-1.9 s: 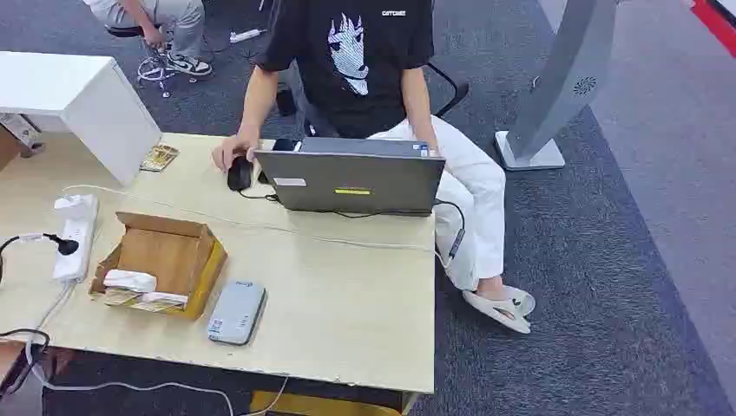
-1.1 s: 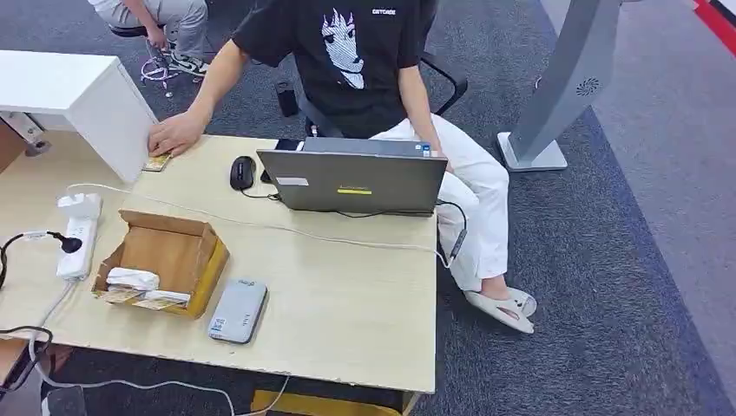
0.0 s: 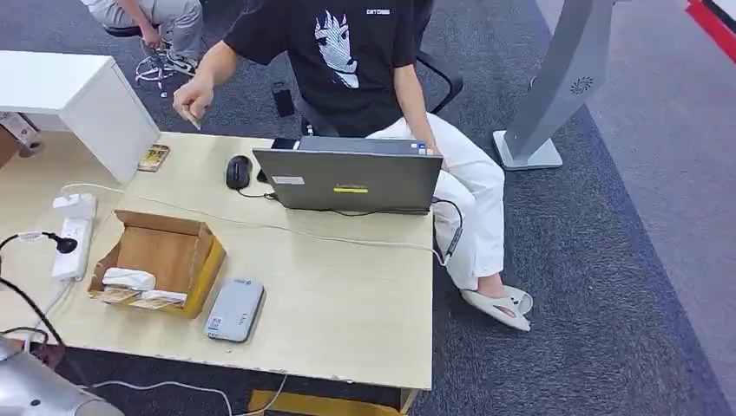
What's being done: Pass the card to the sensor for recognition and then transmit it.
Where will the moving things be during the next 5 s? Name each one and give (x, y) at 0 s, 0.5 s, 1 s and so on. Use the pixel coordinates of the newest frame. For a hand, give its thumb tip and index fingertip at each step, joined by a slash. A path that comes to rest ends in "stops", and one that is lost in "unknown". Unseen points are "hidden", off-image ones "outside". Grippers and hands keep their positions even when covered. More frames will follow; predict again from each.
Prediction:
yellow printed card: (191, 117) (190, 95) (214, 152) (184, 165) (200, 192) (226, 240) (230, 302) (214, 306) (208, 301) (201, 296) (204, 295)
robot hand: outside (133, 164)/(71, 46) (175, 187)/(132, 84) (184, 170)/(183, 151) (199, 198)/(199, 184) (226, 243)/(230, 231) (231, 308)/(238, 292) (217, 311)/(222, 296) (211, 307)/(214, 291) (205, 303)/(207, 286) (207, 302)/(209, 285)
human hand on the left: (195, 115)/(185, 116) (192, 91)/(177, 100) (207, 153)/(194, 157) (193, 159)/(181, 162) (276, 140)/(253, 146) (288, 147)/(267, 154) (289, 146)/(269, 154) (283, 147)/(262, 154) (282, 144)/(258, 154) (282, 141)/(254, 154) (232, 126)/(225, 136)

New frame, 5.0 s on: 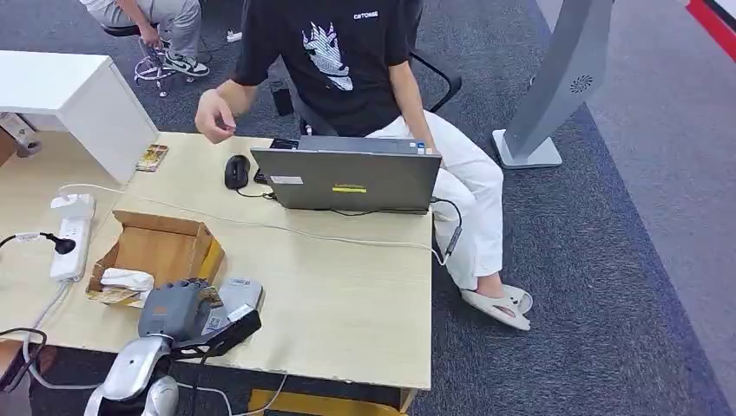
yellow printed card: (204, 295) (207, 295) (200, 262) (178, 222) (150, 172) (175, 153) (213, 160) (215, 161) stops
robot hand: (207, 302)/(209, 285) (210, 303)/(214, 287) (201, 270)/(200, 253) (177, 229)/(175, 212) (152, 196)/(148, 166) (154, 200)/(134, 135) (168, 219)/(145, 142) (163, 255)/(125, 176) (148, 288)/(115, 208) (104, 307)/(70, 225) (59, 325)/(26, 242)
human hand on the left: (232, 126)/(225, 136) (205, 159)/(199, 169) (200, 165)/(194, 175) (180, 180)/(177, 193) (151, 169)/(148, 184) (174, 143)/(164, 150) (210, 151)/(198, 157) (214, 151)/(202, 153) (217, 149)/(206, 149) stops
human hand on the right: (422, 154)/(431, 170) (422, 154)/(431, 170) (422, 154)/(431, 170) (422, 154)/(431, 170) (422, 154)/(431, 170) (432, 162)/(446, 175) (445, 175)/(462, 186) (453, 177)/(466, 191) (475, 157)/(485, 151) (476, 162)/(484, 160) (477, 167)/(482, 170)

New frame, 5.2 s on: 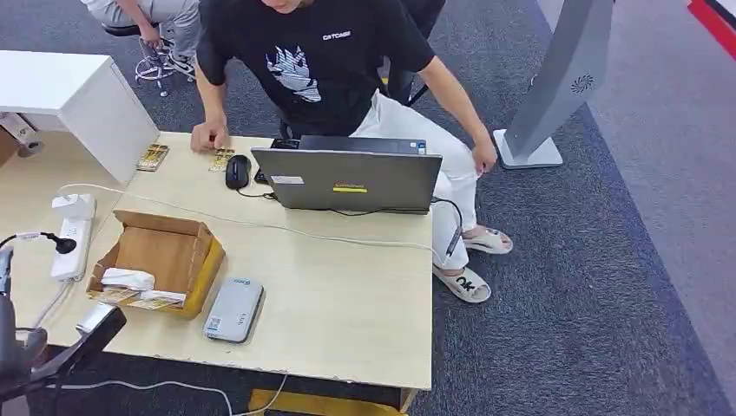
open yellow cardboard box: (156, 264) (156, 264) (156, 264) (156, 264) (156, 264) (156, 264) (156, 264) (150, 270) stops
robot hand: (41, 332)/(8, 249) (50, 334)/(16, 256) (91, 329)/(54, 260) (111, 327)/(79, 259) (129, 326)/(102, 260) (138, 332)/(114, 265) (141, 336)/(120, 269) (144, 331)/(132, 280) (147, 325)/(144, 294) (150, 320)/(150, 301) (149, 308)/(149, 286)
human hand on the left: (217, 145)/(208, 148) (215, 143)/(207, 147) (212, 145)/(204, 148) (190, 167)/(184, 173) (174, 185)/(168, 193) (166, 186)/(157, 193) (132, 194)/(108, 199) (152, 216)/(120, 228) (150, 225)/(120, 237) stops
human hand on the right: (477, 169)/(482, 174) (480, 154)/(485, 163) (486, 146)/(489, 155) (474, 159)/(470, 165) (464, 167)/(455, 170) (463, 158)/(452, 161) stops

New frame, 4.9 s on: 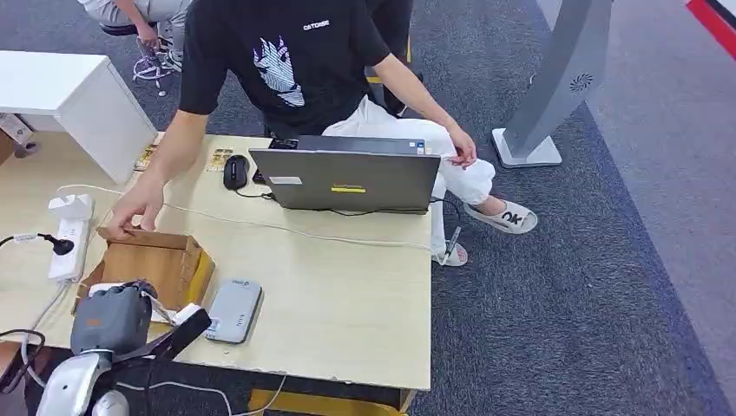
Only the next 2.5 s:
yellow printed card: (156, 307) (137, 282) (108, 236) (125, 188) (171, 150) (208, 157)
open yellow cardboard box: (145, 277) (156, 267) stops
robot hand: (153, 313)/(153, 291) (135, 288)/(133, 267) (104, 245)/(105, 224) (91, 237)/(74, 179) (89, 248)/(43, 156) (85, 241)/(17, 222)
human hand on the left: (146, 228)/(120, 238) (160, 215)/(133, 225) (120, 215)/(105, 220) (133, 184)/(123, 191) (181, 143)/(171, 156) (227, 148)/(208, 163)

